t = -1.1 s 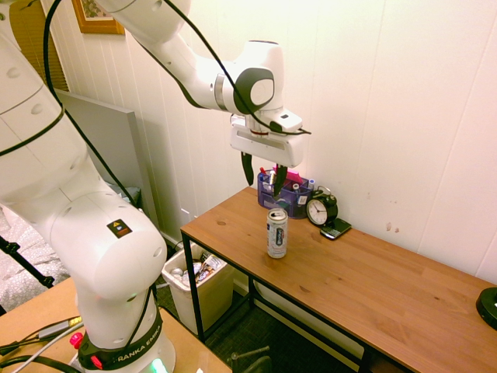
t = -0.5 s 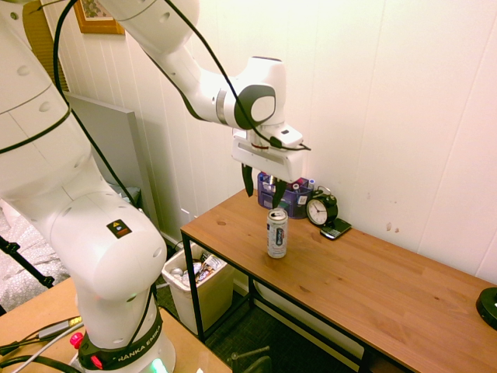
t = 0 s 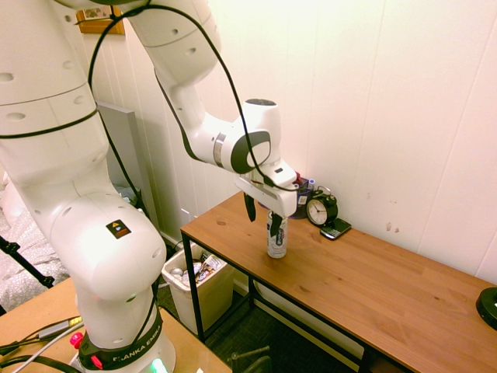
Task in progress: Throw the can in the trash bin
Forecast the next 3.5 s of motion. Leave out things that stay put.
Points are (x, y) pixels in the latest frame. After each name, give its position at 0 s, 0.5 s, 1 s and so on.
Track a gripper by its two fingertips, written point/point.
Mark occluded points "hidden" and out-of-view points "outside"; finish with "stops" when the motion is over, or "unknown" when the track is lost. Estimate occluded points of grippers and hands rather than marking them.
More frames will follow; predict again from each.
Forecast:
silver drink can: (277, 233) (277, 233) (276, 233) (272, 226) (265, 213) (245, 196) (200, 172) (164, 152)
gripper: (274, 236)/(255, 221) (283, 244)/(269, 228) (281, 238)/(268, 221) (283, 236)/(272, 223) (284, 233)/(275, 223) (246, 191)/(237, 182) (161, 145)/(152, 139) (171, 160)/(164, 155)

